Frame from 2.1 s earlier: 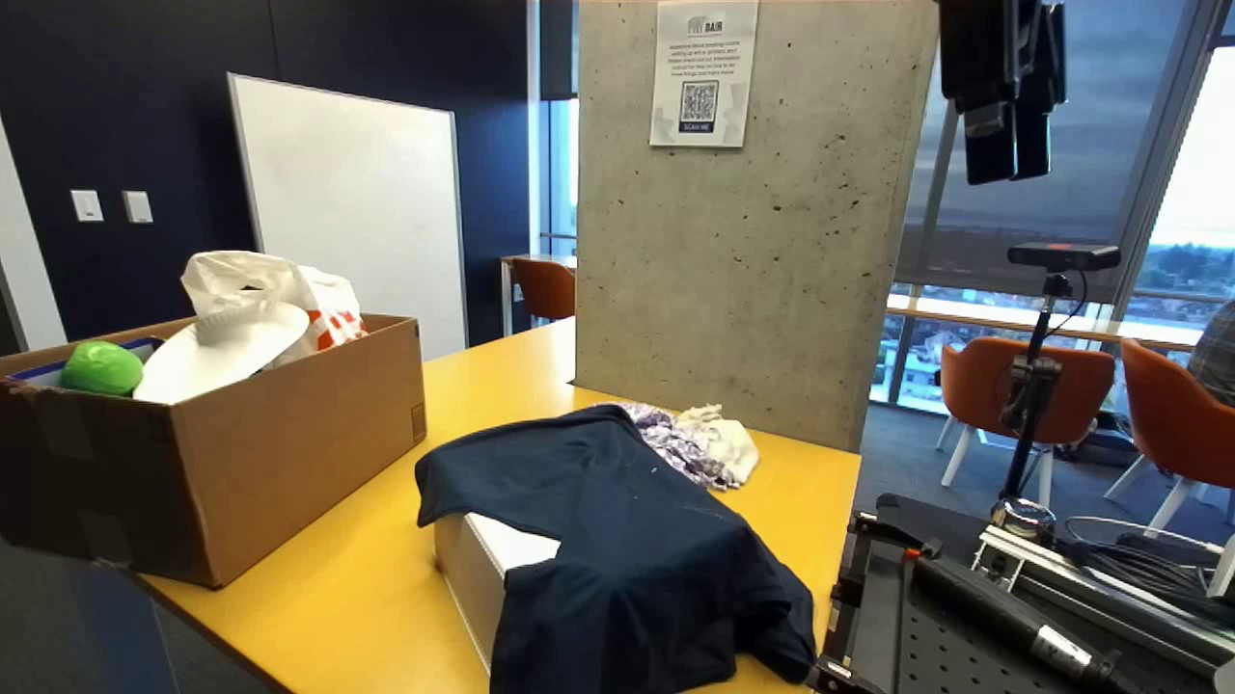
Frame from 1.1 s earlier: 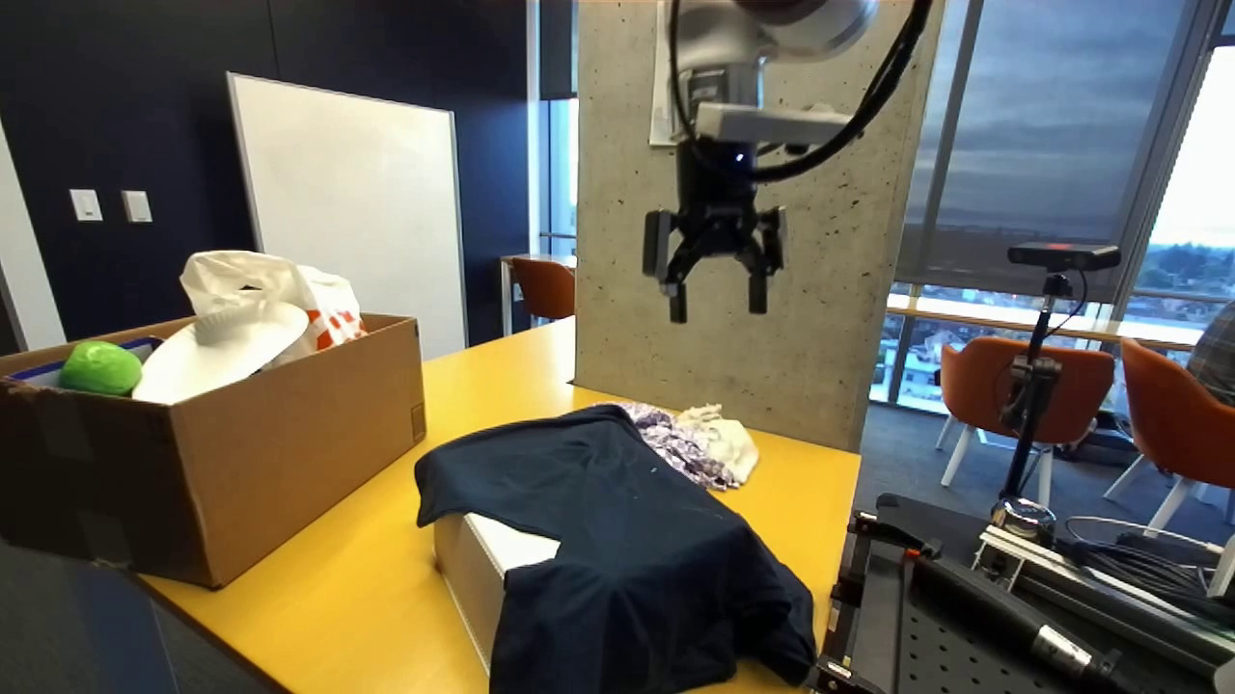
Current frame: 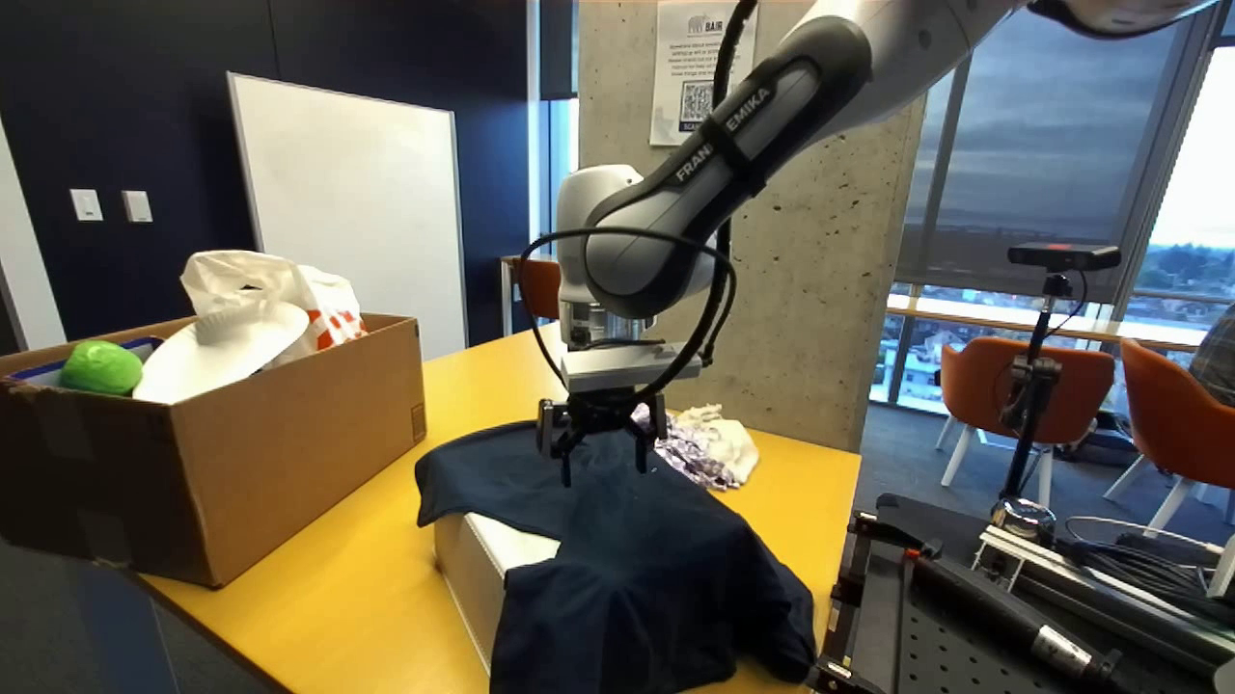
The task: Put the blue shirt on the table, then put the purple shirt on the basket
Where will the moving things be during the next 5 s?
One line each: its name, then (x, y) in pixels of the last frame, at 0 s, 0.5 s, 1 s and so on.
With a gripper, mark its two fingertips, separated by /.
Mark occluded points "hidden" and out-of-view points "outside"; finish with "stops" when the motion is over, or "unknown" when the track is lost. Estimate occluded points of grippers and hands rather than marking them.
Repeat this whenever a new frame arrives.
dark blue shirt: (621, 544) (621, 543) (621, 542) (612, 527) (587, 418) (629, 372) (696, 378) (731, 427) (745, 461) stops
gripper: (640, 469)/(572, 482) (614, 495)/(562, 507) (588, 495)/(575, 498) (574, 430)/(573, 430) (590, 271)/(588, 271) (650, 217)/(649, 217) (721, 229)/(720, 229) (750, 287)/(748, 287) (755, 385)/(753, 385) (736, 433)/(735, 433) (693, 408)/(674, 405)

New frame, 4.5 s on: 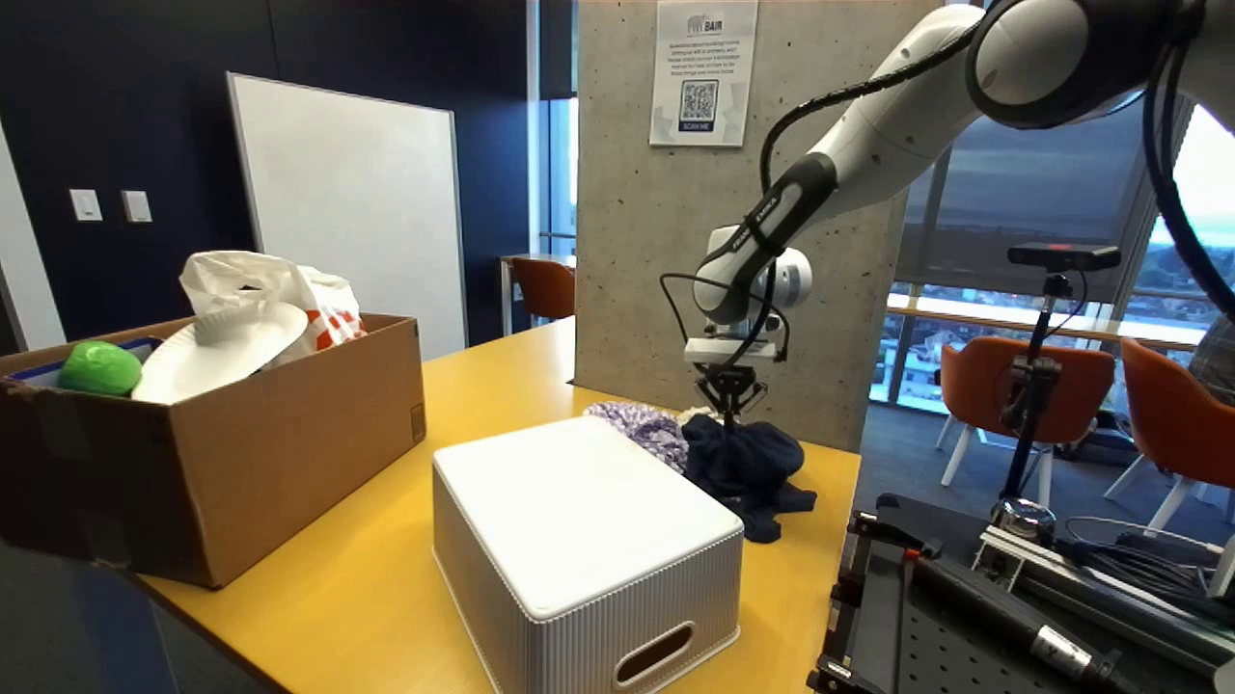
gripper: (733, 432)/(732, 432) (691, 405)/(671, 402) (690, 380)/(647, 372) (649, 410)/(603, 403) (630, 394)/(582, 389) (625, 402)/(576, 398) (609, 420)/(561, 421) (605, 420)/(558, 421) (602, 420)/(556, 420) (608, 428)/(562, 426) (626, 444)/(580, 445)

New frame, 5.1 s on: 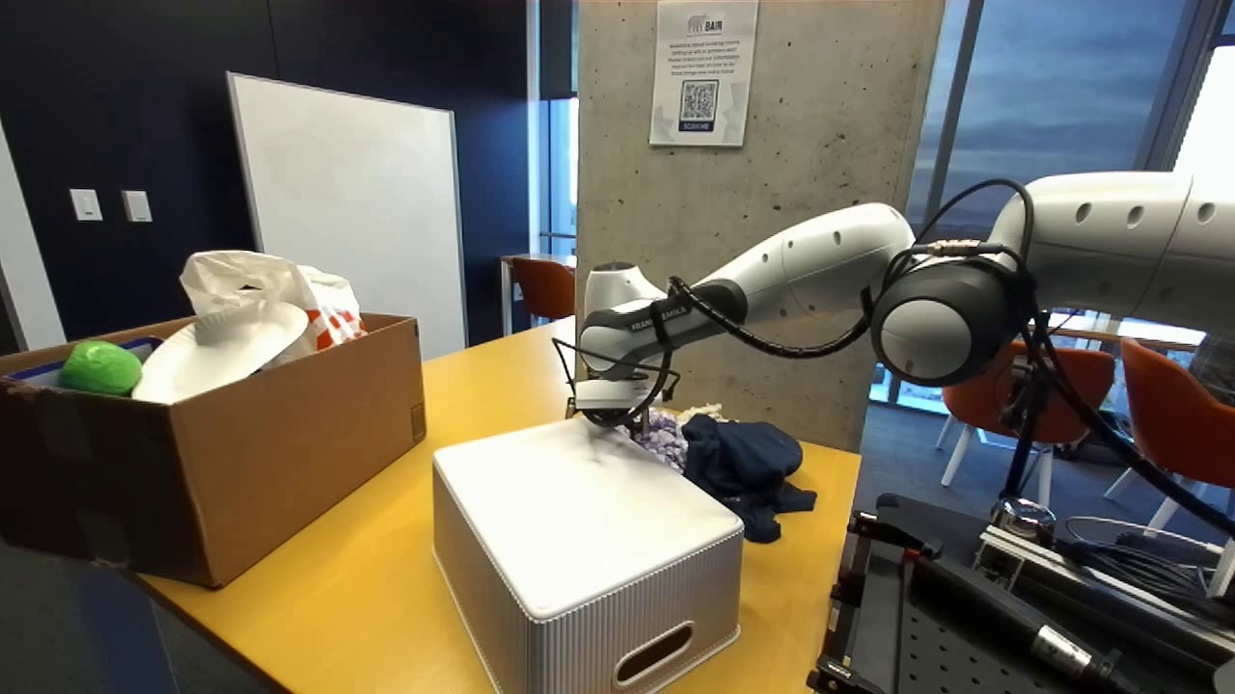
purple patterned shirt: (652, 443) (652, 443) (650, 443) (636, 430) (580, 379) (496, 318) (497, 338) (521, 387) (528, 413) (536, 440) (540, 459)
gripper: (631, 447)/(585, 449) (634, 459)/(604, 461) (629, 462)/(625, 463) (618, 416)/(615, 416) (565, 315)/(562, 314) (488, 214)/(486, 213) (486, 230)/(482, 230) (515, 333)/(512, 333) (531, 388)/(528, 389) (565, 407)/(562, 408) (597, 480)/(592, 486)

